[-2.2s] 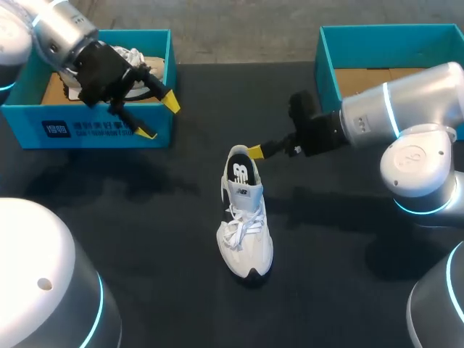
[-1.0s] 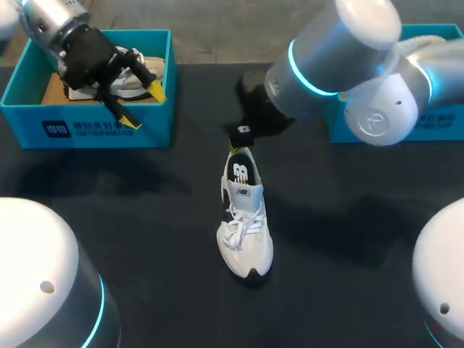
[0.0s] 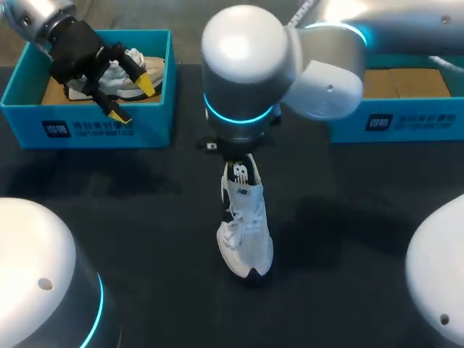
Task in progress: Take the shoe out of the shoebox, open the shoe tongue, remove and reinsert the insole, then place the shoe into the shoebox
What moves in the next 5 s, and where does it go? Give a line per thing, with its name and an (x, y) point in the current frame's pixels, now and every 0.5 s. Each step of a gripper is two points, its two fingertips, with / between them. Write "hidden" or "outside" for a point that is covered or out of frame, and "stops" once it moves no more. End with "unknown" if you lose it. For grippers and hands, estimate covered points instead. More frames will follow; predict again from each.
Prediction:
robot's left gripper: (150, 96)/(129, 120) (150, 99)/(129, 124) (142, 92)/(120, 118) (135, 77)/(113, 103) stops
robot's right gripper: (233, 161)/(233, 161) (229, 168)/(229, 168) (242, 182)/(242, 182) (245, 190)/(245, 190) (248, 195)/(248, 195) (250, 182)/(250, 182) (246, 183)/(246, 183) (246, 183)/(246, 183) (245, 170)/(245, 170) (243, 178)/(243, 178) (245, 179)/(245, 179)

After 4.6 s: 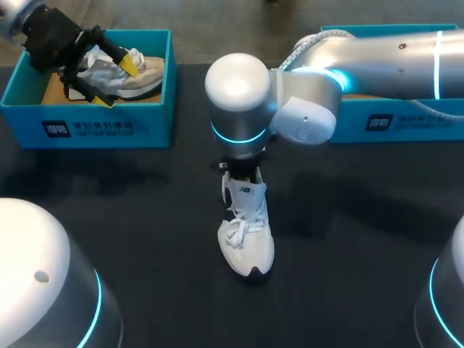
robot's right gripper: (243, 178)/(243, 178) (246, 180)/(246, 180) (249, 188)/(249, 188) (246, 193)/(246, 193) (232, 194)/(256, 192) (225, 196)/(263, 192) (225, 195)/(265, 191) (227, 198)/(262, 196) (238, 201)/(249, 200) (238, 189)/(247, 189) (238, 192)/(250, 191)

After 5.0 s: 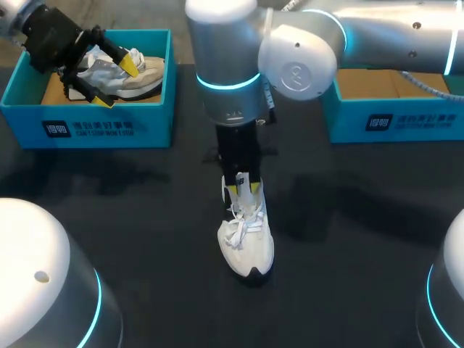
robot's right gripper: (238, 192)/(250, 191) (242, 192)/(252, 191) (242, 185)/(253, 183) (240, 177)/(253, 173) (233, 163)/(250, 150) (227, 169)/(249, 140) (236, 169)/(248, 136) (246, 161)/(249, 129) (241, 167)/(242, 136) (244, 167)/(244, 143) (247, 163)/(247, 158)

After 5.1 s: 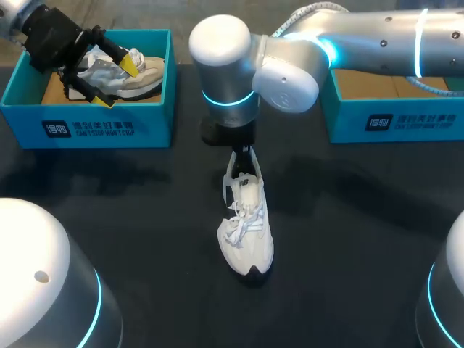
white New Balance sneaker: (246, 212) (253, 188) (264, 157) (267, 154) (270, 150) (309, 121) (346, 97) (375, 82) (400, 79) (425, 76) (444, 73)
robot's right gripper: (248, 162)/(248, 157) (249, 140)/(249, 135) (252, 104)/(253, 99) (253, 93)/(254, 87) (253, 93)/(254, 87) (293, 70)/(293, 64) (334, 47)/(334, 42) (354, 37)/(354, 32) (354, 37)/(353, 32) (390, 29)/(390, 24) (437, 32)/(437, 28)

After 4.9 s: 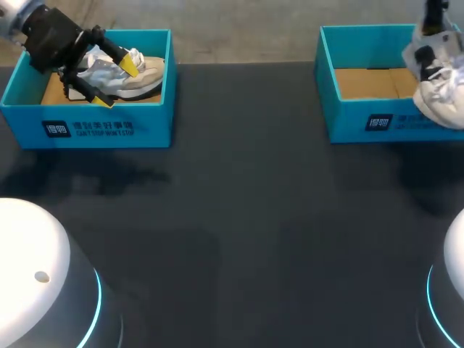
white New Balance sneaker: (444, 73) (440, 72) (435, 71) (425, 65) (416, 53) (413, 46) (411, 49) (408, 55) (406, 63) (404, 71) (403, 75)
robot's right gripper: (428, 29)/(428, 25) (460, 37)/(460, 33) outside outside outside outside outside outside outside (463, 72)/outside (459, 80)/outside

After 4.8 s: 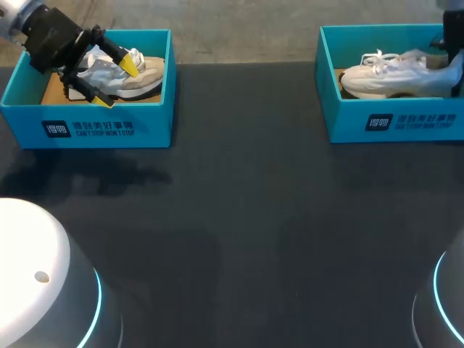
white New Balance sneaker: (403, 76) (403, 73) (402, 71) (402, 68) (403, 74) (405, 80) (407, 86) (408, 93) stops
robot's right gripper: (460, 78)/outside (458, 82)/(463, 82) (458, 79)/(463, 78) (459, 68)/outside (463, 66)/outside outside outside (462, 93)/outside (461, 99)/outside (448, 93)/outside (437, 75)/outside

